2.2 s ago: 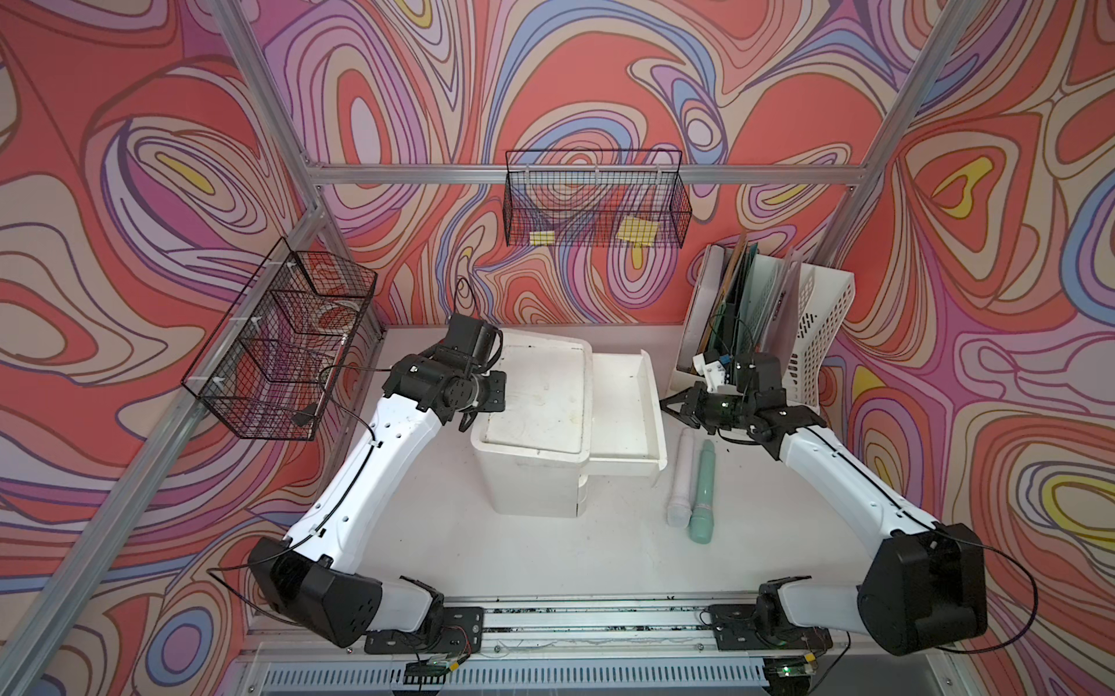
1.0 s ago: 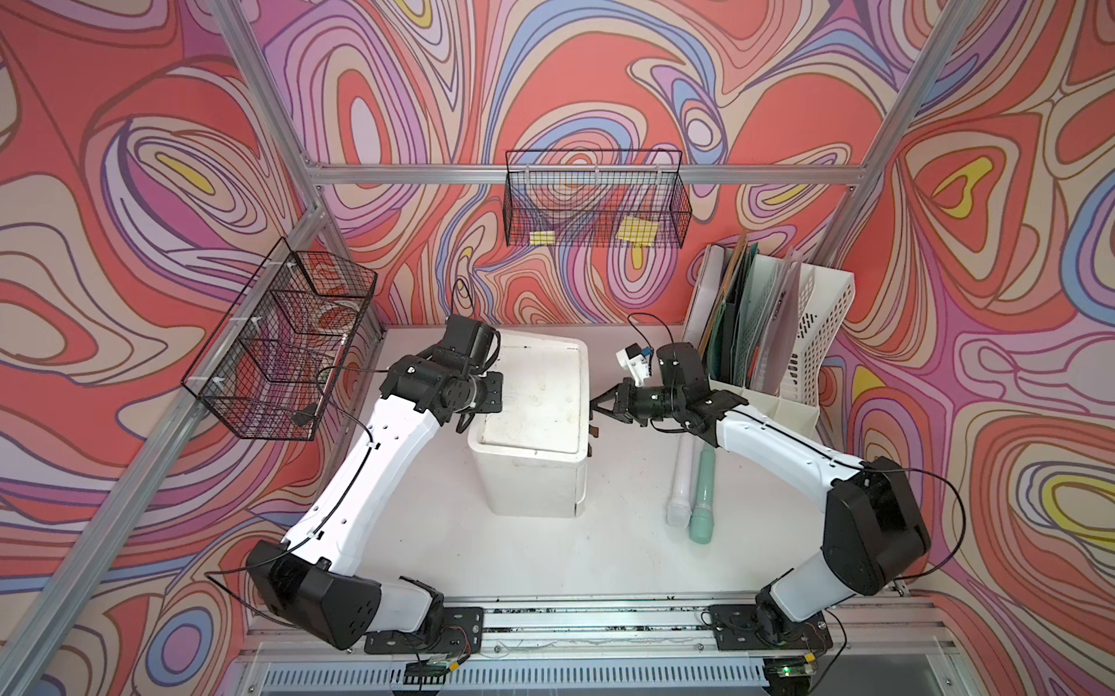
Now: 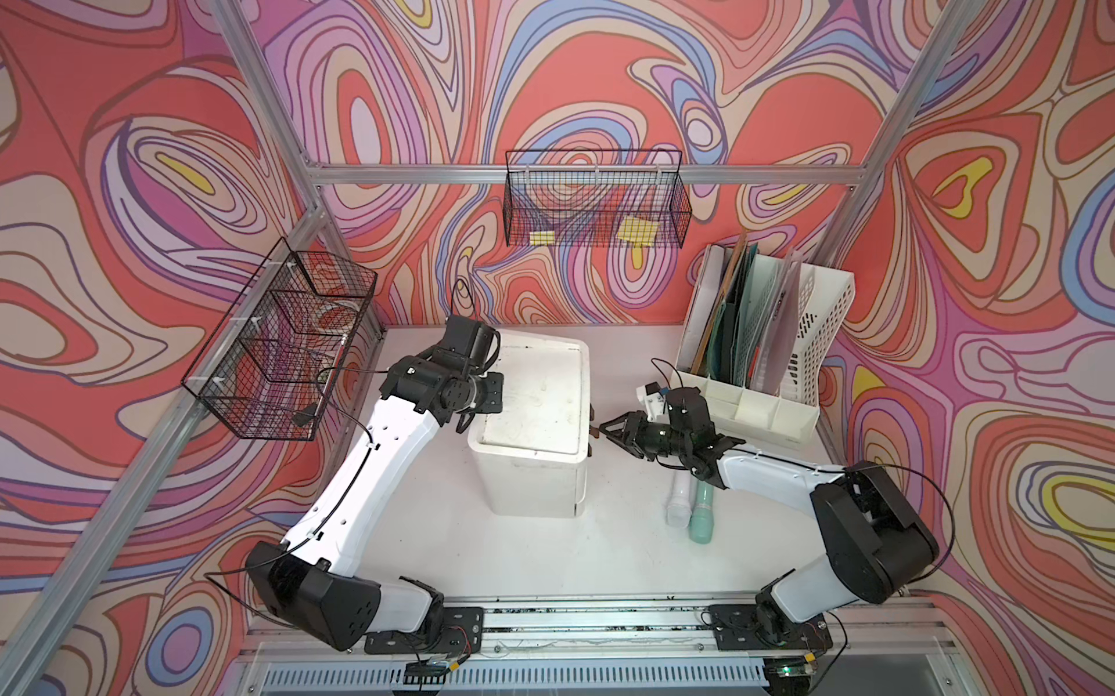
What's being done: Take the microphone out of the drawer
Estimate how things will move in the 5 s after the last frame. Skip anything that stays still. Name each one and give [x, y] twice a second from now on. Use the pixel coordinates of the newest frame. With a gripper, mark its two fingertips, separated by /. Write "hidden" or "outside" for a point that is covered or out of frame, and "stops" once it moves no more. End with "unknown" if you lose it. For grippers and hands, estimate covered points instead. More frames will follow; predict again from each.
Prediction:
white plastic drawer: [544, 433] [544, 433] [544, 433] [568, 433] [599, 435] [615, 437] stops
purple microphone: hidden hidden hidden [584, 435] [603, 435] [615, 437] stops
right gripper: [598, 426]/[603, 433] [592, 419]/[592, 432] [592, 423]/[594, 430] [618, 423]/[620, 428] [648, 423]/[650, 428] [664, 423]/[666, 428] [674, 402]/[681, 409] [650, 385]/[659, 395] [617, 419]/[629, 430] [606, 432]/[625, 442] [603, 442]/[624, 449]

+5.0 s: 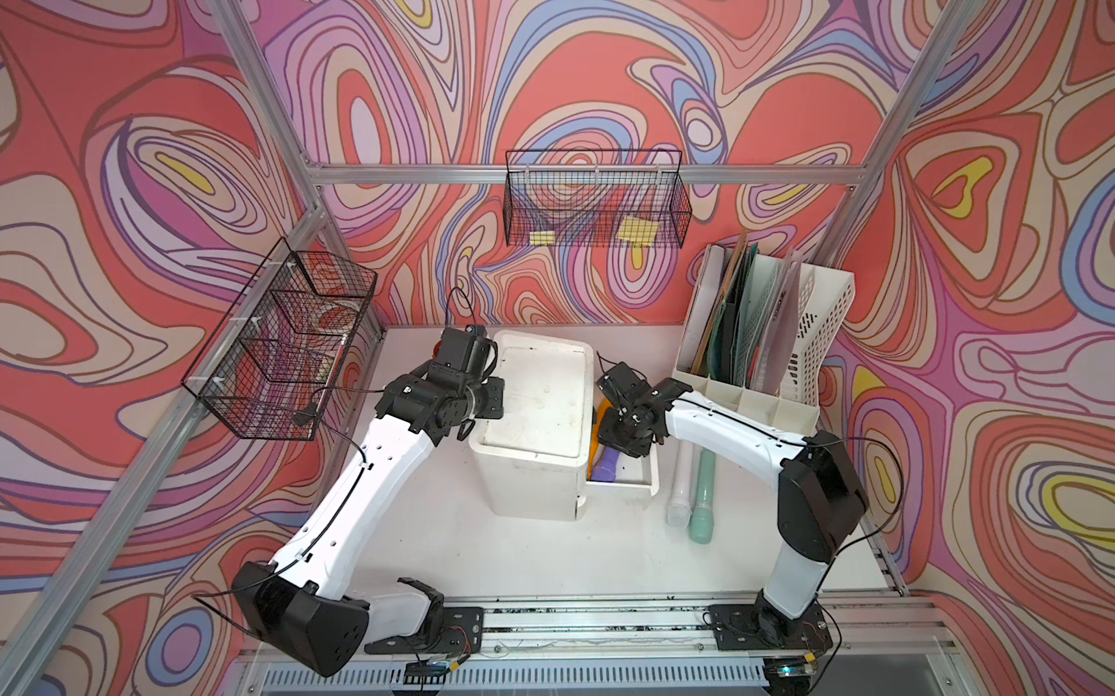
purple microphone: [613, 440] [613, 440] [615, 436] [622, 420] [643, 390] [680, 406] [718, 451] [732, 475] [728, 484] stops
right gripper: [603, 442]/[624, 449] [604, 442]/[622, 447] [606, 436]/[623, 440] [611, 423]/[630, 426] [631, 405]/[650, 409] [668, 424]/[689, 428] [706, 458]/[727, 463] [720, 475]/[741, 481] [719, 482]/[738, 487] stops

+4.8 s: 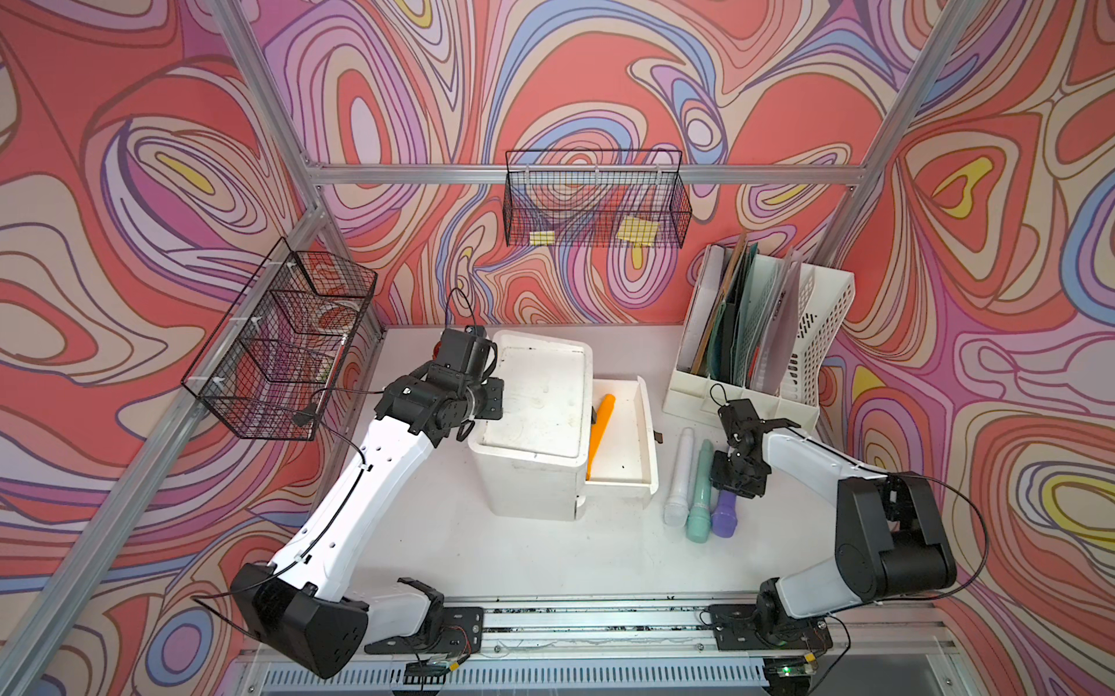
orange microphone: [596, 437] [596, 437] [596, 437] [596, 437] [596, 437] [596, 437] [596, 437] [598, 438] [604, 438] [614, 432] [636, 414]
right gripper: [718, 485]/[737, 491] [715, 484]/[738, 489] [714, 447]/[734, 454] [691, 408]/[705, 417] [625, 405]/[639, 416] [592, 421]/[610, 435] [592, 426]/[611, 440] [592, 432]/[610, 440] [597, 432]/[615, 439] [604, 424]/[624, 430] [624, 409]/[645, 414]

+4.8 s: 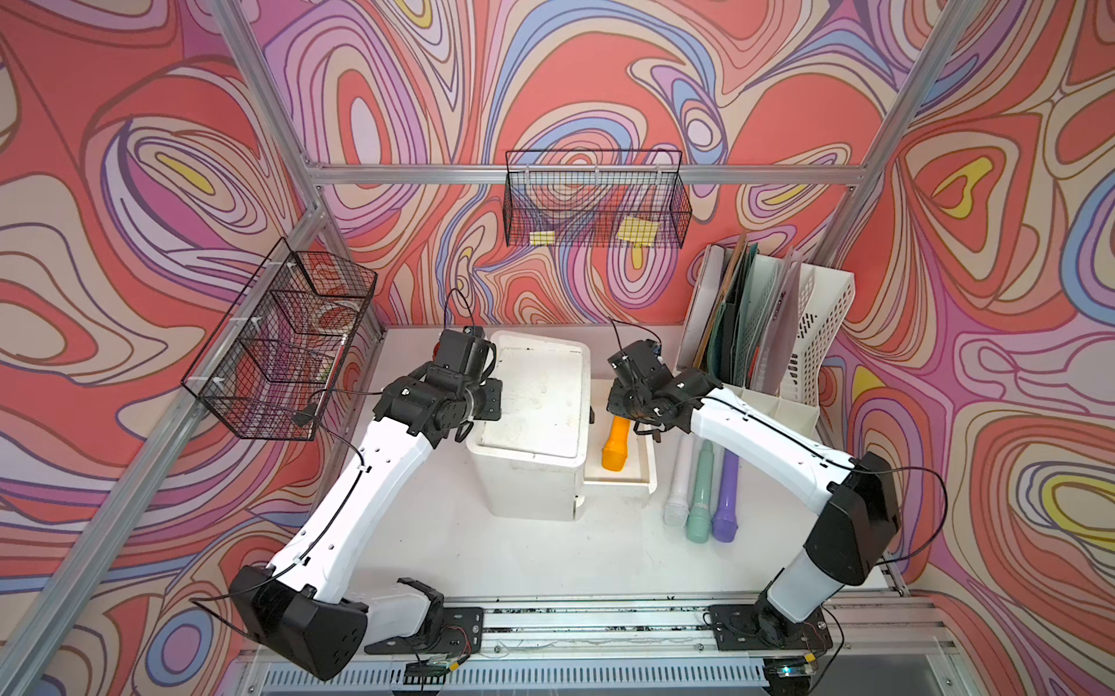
orange microphone: [622, 423] [657, 400] [706, 428] [758, 470] [763, 477] [754, 480] [750, 481] stops
right gripper: [611, 412]/[632, 418] [643, 404]/[664, 409] [692, 442]/[713, 445] [747, 474]/[767, 478] [752, 469]/[773, 474] [743, 468]/[764, 472] [741, 469]/[761, 473] [738, 465]/[761, 470] [735, 456]/[759, 462] [715, 446]/[735, 453] [684, 435]/[696, 441]

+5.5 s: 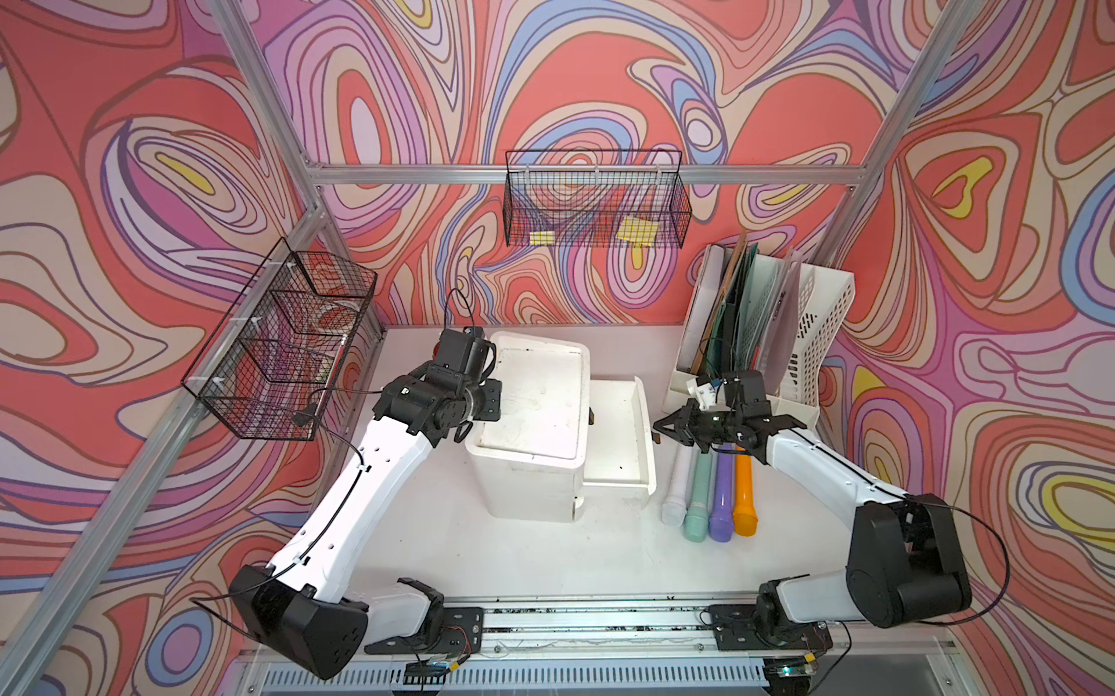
white plastic drawer: [615, 437] [606, 436] [593, 436] [573, 438] [548, 437] [537, 437] stops
right gripper: [653, 425]/[657, 430] [642, 422]/[646, 429] [630, 423]/[634, 429] [615, 425]/[618, 431] [592, 424]/[596, 430] [583, 430]/[588, 439] [585, 441]/[592, 454] [587, 452]/[596, 470] [580, 449]/[585, 468] [578, 449]/[582, 458] [583, 449]/[585, 456]

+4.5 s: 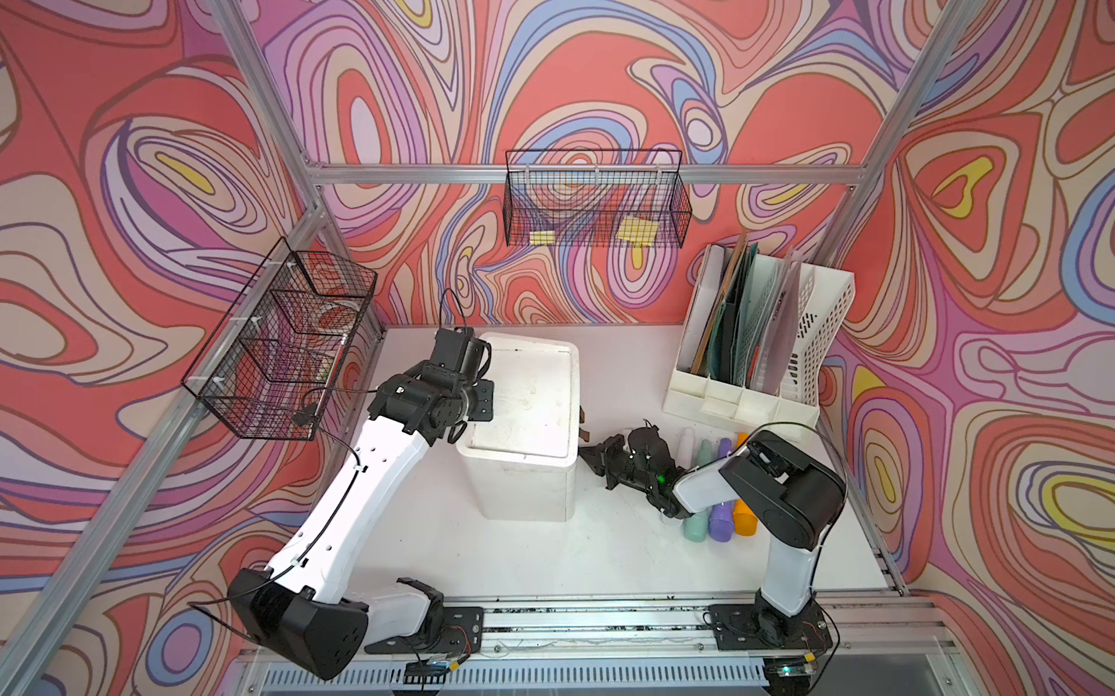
white plastic drawer: [533, 456] [536, 456] [554, 456] [592, 457] [603, 459] stops
right gripper: [578, 449]/[582, 458] [583, 449]/[585, 456] [602, 449]/[604, 456] [637, 449]/[639, 456] [646, 444]/[652, 456] [635, 430]/[648, 447] [615, 430]/[630, 445] [601, 447]/[620, 463] [592, 458]/[613, 473] stops

